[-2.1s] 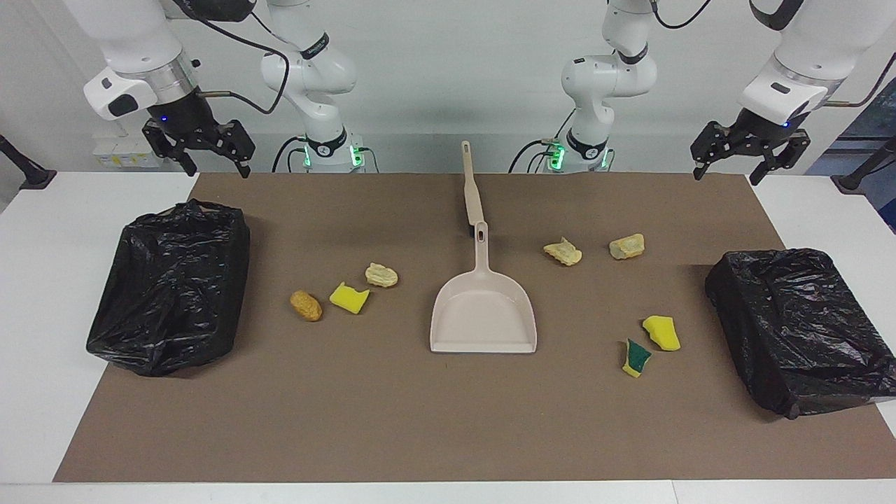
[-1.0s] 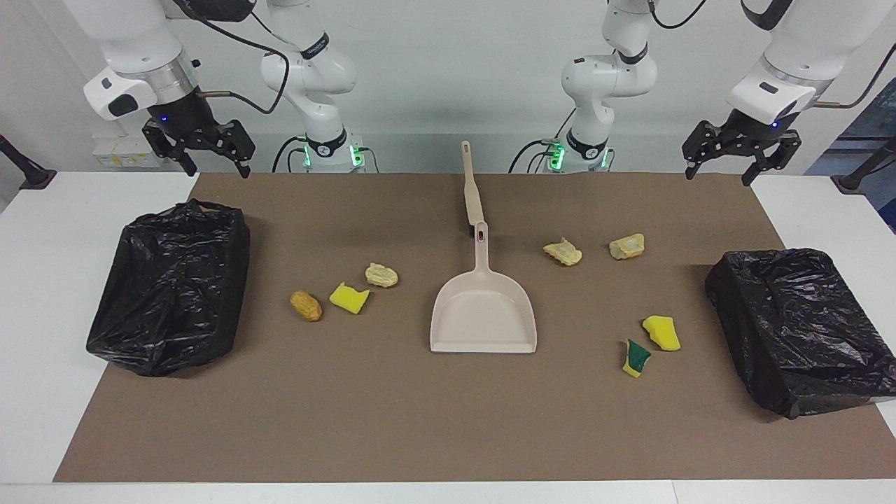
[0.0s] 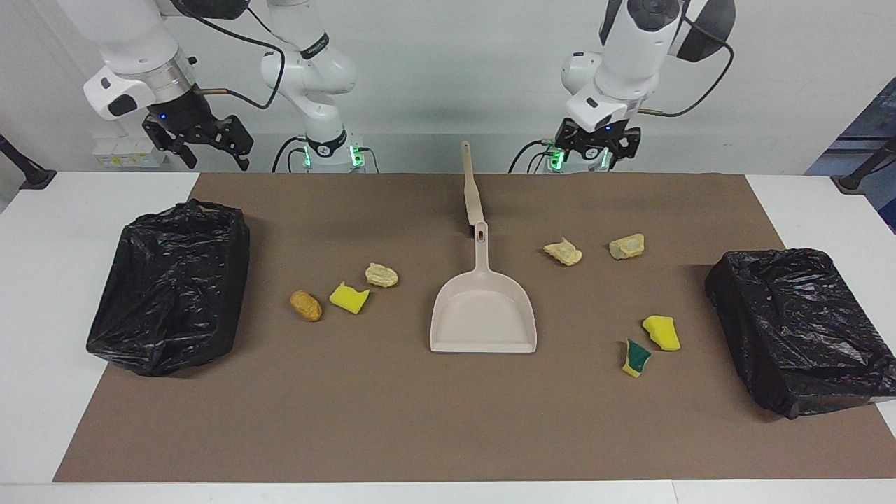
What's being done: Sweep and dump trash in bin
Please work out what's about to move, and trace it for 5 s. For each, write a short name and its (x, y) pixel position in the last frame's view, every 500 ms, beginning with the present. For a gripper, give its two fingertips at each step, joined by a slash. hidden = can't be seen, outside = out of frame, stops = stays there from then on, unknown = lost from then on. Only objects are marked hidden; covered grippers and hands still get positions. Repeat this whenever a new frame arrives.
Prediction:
beige dustpan: (483, 304) (483, 304) (483, 304) (483, 304) (483, 304) (483, 304) (483, 304) (482, 306) (463, 297) (453, 280) (433, 265)
beige hand brush: (472, 190) (472, 190) (472, 190) hidden hidden hidden hidden (549, 204) (618, 224) (655, 224) (641, 228)
robot's left gripper: (565, 159)/(607, 165) (494, 157)/(531, 162) (454, 161)/(486, 164) (448, 163)/(480, 165) (453, 165)/(477, 166) (463, 167)/(472, 167) (493, 159)/(502, 159) (538, 167)/(548, 166) (598, 190)/(608, 187) (626, 193)/(635, 188) (615, 196)/(624, 192)
robot's right gripper: (196, 165)/(244, 167) (223, 170)/(272, 170) (291, 211)/(338, 207) (379, 227)/(422, 228) (428, 241)/(469, 244) (468, 246)/(505, 250) (470, 248)/(491, 251) (466, 252)/(479, 252) (418, 247)/(431, 241) (397, 251)/(405, 240) (379, 250)/(382, 239)

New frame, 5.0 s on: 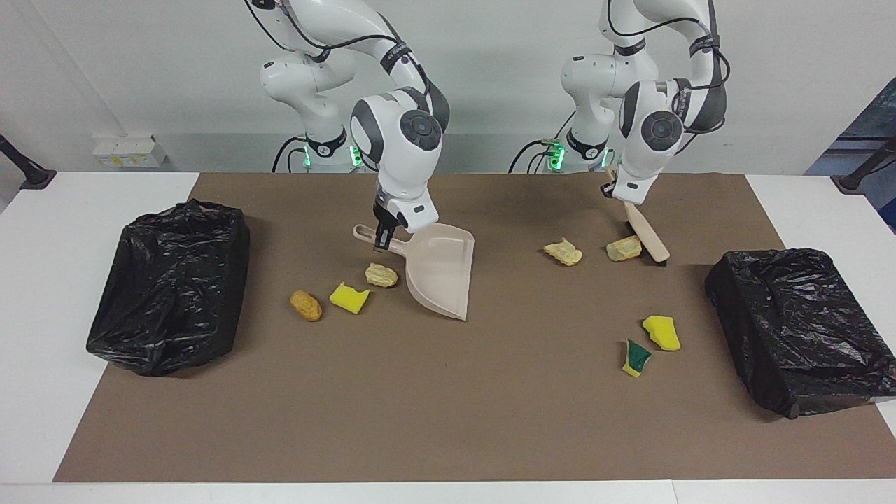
beige hand brush: (641, 228) (603, 237) (618, 252) (663, 293) (690, 346) (667, 335) (619, 296) (581, 258) (586, 243) (601, 241) (560, 243)
jagged beige scrap: (563, 252) (561, 253) (559, 253) (559, 253) (559, 253) (559, 253) (553, 251) (540, 247) (535, 244) (534, 243) (524, 240)
blocky beige scrap: (623, 248) (587, 263) (576, 269) (577, 269) (577, 269) (577, 269) (572, 264) (562, 254) (556, 252) (553, 253) (535, 257)
yellow sponge piece: (662, 332) (662, 332) (662, 332) (664, 332) (669, 333) (654, 325) (615, 287) (591, 258) (583, 263) (578, 265) (553, 271)
green and yellow sponge piece: (636, 358) (636, 358) (636, 358) (636, 358) (636, 358) (632, 358) (586, 321) (546, 286) (535, 284) (535, 284) (526, 285)
robot's left gripper: (615, 196)/(624, 192) (572, 201)/(581, 199) (606, 206)/(617, 205) (664, 256)/(677, 257) (692, 308)/(705, 311) (677, 294)/(689, 298) (631, 251)/(642, 257) (585, 223)/(595, 228) (585, 201)/(597, 202) (578, 207)/(587, 203) (538, 214)/(547, 210)

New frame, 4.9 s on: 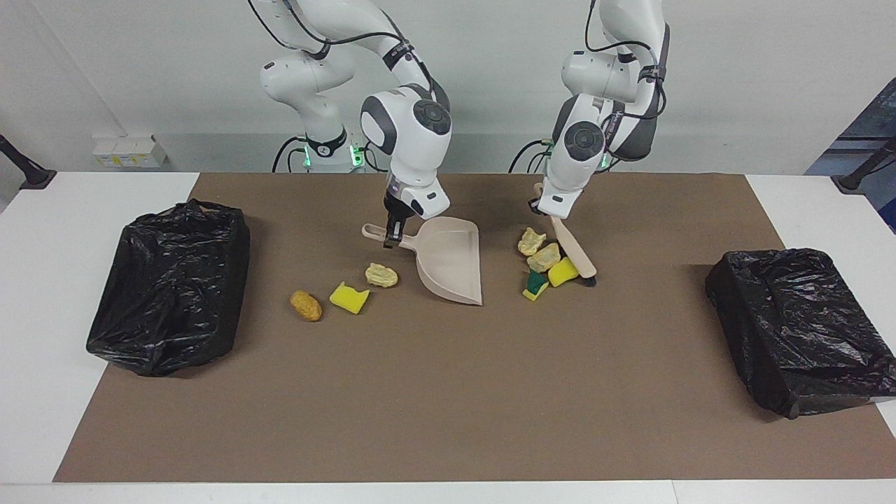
beige dustpan: (441, 256) (440, 256) (439, 255) (437, 254) (434, 250) (427, 249) (426, 249) (432, 260) (424, 258) (415, 257) (423, 252)
beige hand brush: (570, 244) (505, 237) (468, 234) (495, 228) (500, 225) (472, 214) (462, 207) (491, 195) (498, 187) (484, 195) (486, 221)
jagged beige scrap: (531, 242) (488, 230) (473, 232) (474, 236) (474, 235) (458, 234) (456, 234) (466, 243) stops
blocky beige scrap: (545, 258) (478, 250) (437, 245) (436, 244) (432, 240) (427, 239) (426, 239) (433, 250) (425, 248) (416, 245) (423, 242)
yellow sponge piece: (563, 272) (490, 270) (437, 271) (439, 273) (435, 270) (428, 269) (427, 269) (435, 279) (427, 277) (417, 274) (426, 272)
green and yellow sponge piece: (535, 284) (476, 282) (439, 259) (443, 259) (441, 255) (434, 253) (433, 253) (440, 264) (432, 262) (423, 260) (431, 258)
robot's left gripper: (545, 213)/(554, 210) (484, 201)/(494, 199) (451, 199)/(461, 199) (478, 190)/(489, 190) (491, 191)/(500, 189) (457, 182)/(467, 181) (449, 173)/(458, 172) (477, 159)/(487, 158) (483, 156)/(492, 154) (473, 170)/(482, 169) (474, 191)/(484, 191)
robot's right gripper: (388, 247)/(389, 237) (386, 247)/(387, 237) (386, 246)/(387, 236) (384, 247)/(385, 237) (379, 247)/(380, 237) (372, 246)/(374, 235) (371, 246)/(372, 236) (376, 258)/(378, 248) (371, 247)/(373, 236) (363, 244)/(365, 234) (373, 244)/(374, 234)

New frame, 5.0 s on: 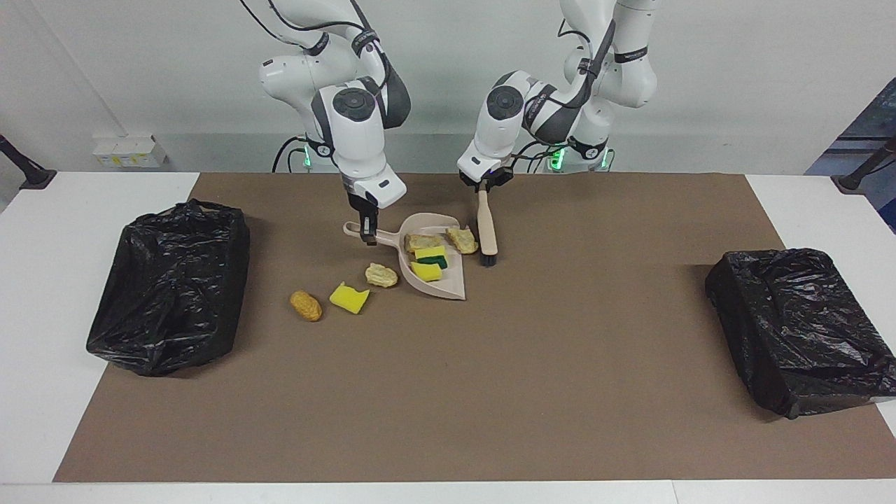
beige dustpan: (423, 252) (430, 248) (435, 246) (442, 252) (449, 259) (446, 261) (409, 251) (342, 231) (260, 234) (180, 237) (130, 228)
beige hand brush: (486, 221) (460, 212) (470, 205) (476, 195) (478, 186) (477, 183) (475, 185) stops
jagged beige scrap: (462, 239) (443, 223) (446, 225) (456, 230) (466, 237) (467, 238) (435, 226) (372, 205) (295, 212) (228, 223) (206, 231)
blocky beige scrap: (423, 242) (424, 238) (429, 237) (437, 243) (445, 249) (443, 250) (407, 239) (339, 219) (260, 220) (189, 223) (163, 227)
yellow sponge piece: (426, 272) (435, 266) (441, 265) (448, 272) (455, 279) (452, 280) (415, 272) (348, 252) (260, 257) (187, 262) (175, 263)
green and yellow sponge piece: (431, 258) (434, 251) (439, 249) (447, 256) (454, 261) (452, 263) (416, 253) (349, 233) (264, 237) (194, 243) (179, 249)
robot's left gripper: (474, 191)/(483, 191) (457, 179)/(466, 181) (457, 172)/(466, 171) (465, 156)/(474, 154) (468, 151)/(477, 150) (464, 154)/(473, 153) (462, 157)/(471, 156) (466, 162)/(477, 161) (467, 168)/(499, 167) (521, 192)/(559, 191) (608, 183)/(652, 187)
robot's right gripper: (373, 244)/(374, 234) (380, 243)/(379, 232) (383, 245)/(382, 234) (388, 250)/(388, 240) (394, 256)/(395, 246) (398, 258)/(400, 247) (357, 246)/(359, 234) (281, 225)/(283, 213) (188, 225)/(195, 213) (97, 208)/(107, 197) (52, 196)/(61, 184)

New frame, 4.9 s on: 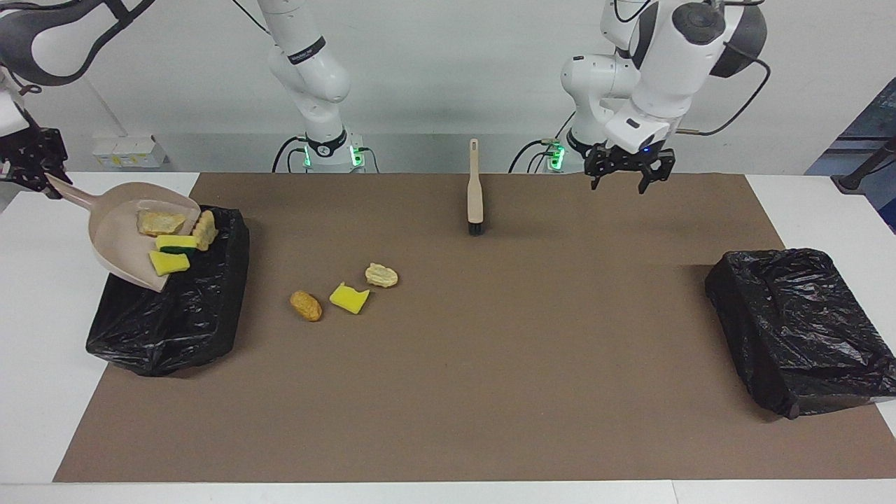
beige dustpan: (134, 230) (99, 221) (127, 226) (208, 265) (293, 284) (373, 290) (426, 308) (467, 303) (478, 306) stops
blocky beige scrap: (160, 223) (183, 254) (183, 255) hidden (183, 255) stops
yellow sponge piece: (169, 262) (207, 274) (209, 274) hidden (209, 274) stops
green and yellow sponge piece: (178, 244) (190, 284) (190, 286) hidden (190, 286) stops
robot's left gripper: (597, 187)/(641, 190) (654, 151)/(703, 154) (673, 158)/(724, 161) (678, 155)/(729, 157) (684, 155)/(736, 156) stops
robot's right gripper: (57, 197)/(66, 185) (22, 186)/(30, 172) (44, 187)/(51, 174) (137, 220)/(148, 208) (238, 227)/(253, 217) (334, 228)/(349, 221) (405, 248)/(421, 245) (460, 245)/(474, 244) (473, 254)/(487, 254) (456, 241)/(491, 245) (466, 196)/(502, 199)

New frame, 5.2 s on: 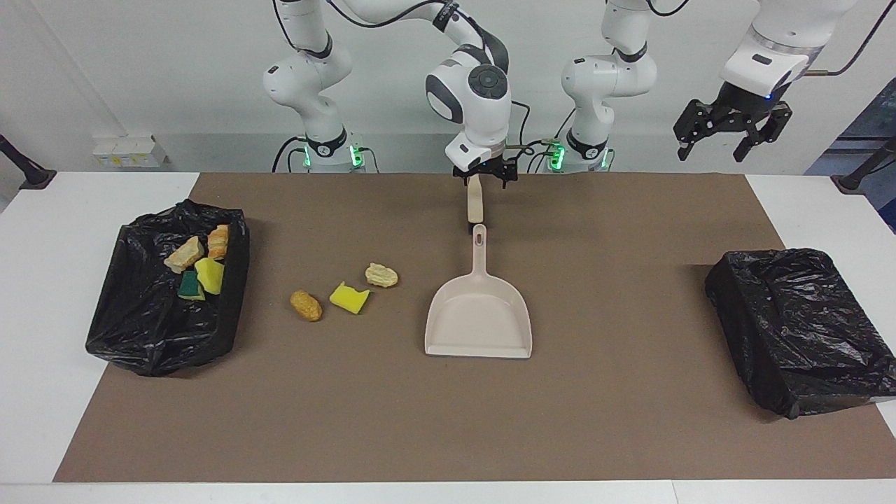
beige dustpan: (479, 307) (479, 307) (479, 307) (479, 307) (479, 307) (479, 311) (488, 309) (484, 295) (473, 282) (467, 272) (469, 266)
beige hand brush: (475, 190) (475, 190) (472, 190) (453, 192) (399, 195) (333, 220) (281, 259) (261, 294) (288, 306) (333, 304) (363, 294)
yellow sponge piece: (349, 297) (349, 297) (349, 297) (349, 297) (349, 297) (349, 297) (349, 297) (349, 297) (351, 296) (361, 292) (375, 284)
robot's left gripper: (685, 157)/(736, 158) (605, 201)/(654, 207) (510, 231)/(553, 237) (467, 252)/(504, 258) (467, 256)/(500, 260) (475, 260)/(493, 262) (513, 264)/(525, 269) (526, 254)/(535, 262) (508, 245)/(514, 253) (507, 238)/(514, 247) (509, 233)/(515, 242)
robot's right gripper: (468, 185)/(503, 188) (460, 161)/(492, 162) (468, 164)/(479, 165) (465, 165)/(474, 166) (409, 160)/(418, 162) (331, 185)/(341, 187) (276, 220)/(287, 221) (237, 255)/(249, 254) (268, 278)/(279, 277) (319, 269)/(329, 266) (346, 250)/(357, 248)

